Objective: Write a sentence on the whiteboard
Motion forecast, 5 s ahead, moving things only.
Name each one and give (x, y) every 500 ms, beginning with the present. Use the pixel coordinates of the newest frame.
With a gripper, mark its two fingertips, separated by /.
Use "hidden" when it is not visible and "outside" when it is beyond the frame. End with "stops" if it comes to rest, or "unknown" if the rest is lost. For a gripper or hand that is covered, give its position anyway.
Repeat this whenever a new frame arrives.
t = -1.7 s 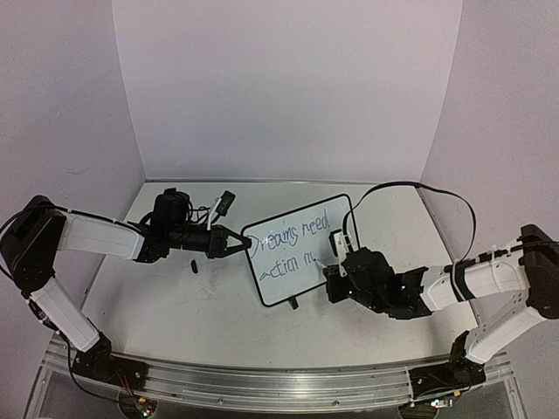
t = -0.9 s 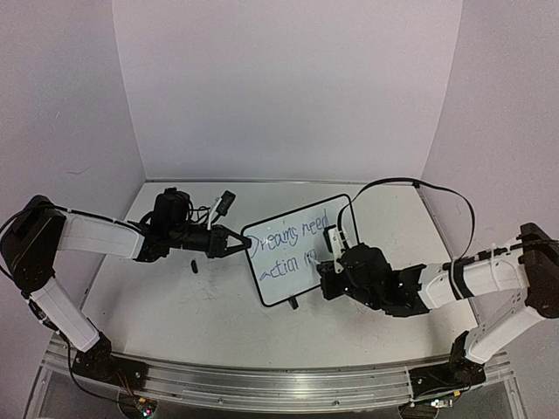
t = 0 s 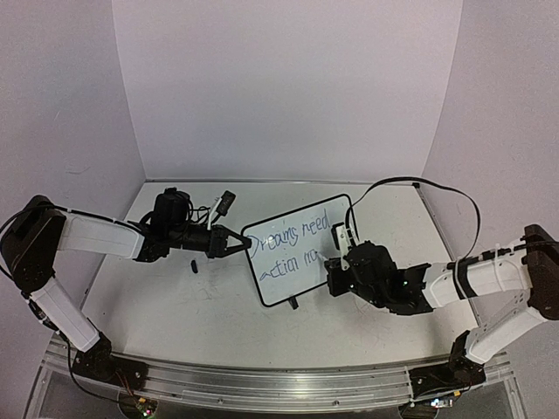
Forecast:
whiteboard marker: (329, 266) (333, 272) (334, 270) (334, 264) (335, 261) (335, 258) (337, 264) (339, 268) (352, 259) (368, 246) (373, 238)
left gripper: (251, 241)/(251, 245) (251, 241)/(251, 245) (251, 241)/(251, 245) (251, 241)/(251, 245) (251, 241)/(251, 245) (251, 241)/(251, 245) (251, 241)/(251, 245) (251, 241)/(251, 245) (250, 235)/(250, 240) (239, 225)/(239, 230) (202, 219)/(199, 224)
right gripper: (325, 264)/(329, 260) (328, 270)/(332, 265) (328, 267)/(333, 263) (328, 262)/(333, 258) (329, 259)/(334, 254) (330, 256)/(335, 251) (332, 262)/(336, 257) (333, 267)/(338, 262) (347, 257)/(351, 252) (363, 244)/(368, 239) (367, 236)/(372, 232)

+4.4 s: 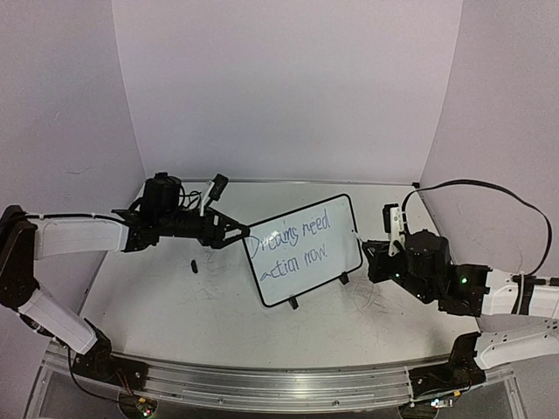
whiteboard marker: (367, 248) (373, 238) (373, 236) (370, 244) (343, 246) (265, 232) (213, 205) (207, 182) (206, 184) (204, 183) (202, 180)
dark marker cap: (194, 266) (194, 266) (194, 266) (194, 267) (190, 251) (185, 198) (183, 162) (184, 156) stops
left gripper: (249, 229)/(249, 234) (202, 209)/(202, 215) (202, 259)/(189, 261) (200, 265)/(190, 266) (193, 248)/(189, 251) (185, 191)/(184, 196) (181, 154)/(182, 159) (181, 148)/(184, 154) stops
right gripper: (362, 245)/(367, 241) (367, 237)/(372, 232) (367, 234)/(372, 230) (364, 242)/(369, 238) (337, 244)/(342, 240) (259, 230)/(264, 225) (207, 204)/(212, 199) (200, 181)/(206, 176) (200, 183)/(206, 178) (198, 183)/(204, 178) (196, 179)/(202, 173)

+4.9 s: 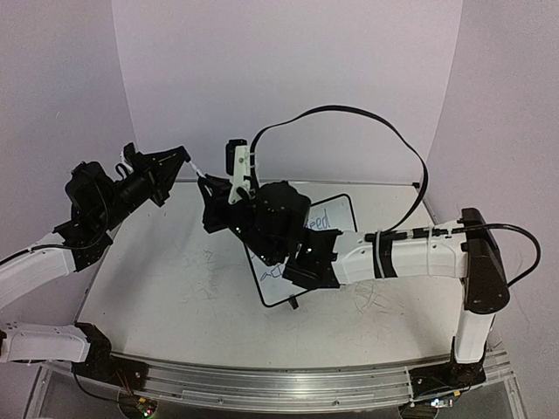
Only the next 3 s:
whiteboard marker: (204, 181) (195, 177) (186, 173) (180, 168) (249, 175) (376, 193) (382, 260)
dark marker cap: (186, 155) (180, 155) (174, 155) (168, 152) (237, 160) (365, 178) (376, 244)
left gripper: (183, 148)/(185, 154) (176, 148)/(179, 154) (170, 149)/(173, 155) (164, 147)/(168, 152) (172, 141)/(176, 146) (171, 117)/(176, 123) (194, 132)/(199, 137)
right gripper: (198, 180)/(204, 175) (189, 175)/(195, 170) (179, 170)/(185, 165) (174, 166)/(180, 162) (244, 176)/(250, 170) (372, 193)/(378, 190) (381, 250)/(386, 256)

